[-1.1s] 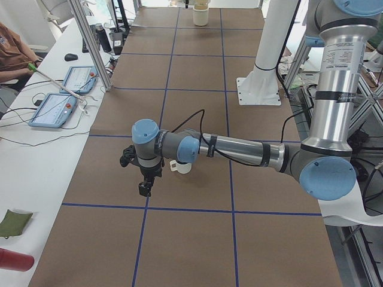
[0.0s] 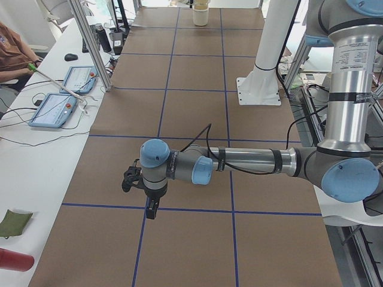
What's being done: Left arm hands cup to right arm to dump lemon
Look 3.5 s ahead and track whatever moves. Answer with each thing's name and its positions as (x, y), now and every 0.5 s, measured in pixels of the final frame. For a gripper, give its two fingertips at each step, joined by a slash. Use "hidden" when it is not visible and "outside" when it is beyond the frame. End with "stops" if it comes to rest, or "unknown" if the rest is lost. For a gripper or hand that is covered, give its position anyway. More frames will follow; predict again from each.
robot's left gripper: (153, 215)/(159, 194) (160, 206)/(164, 185) stops

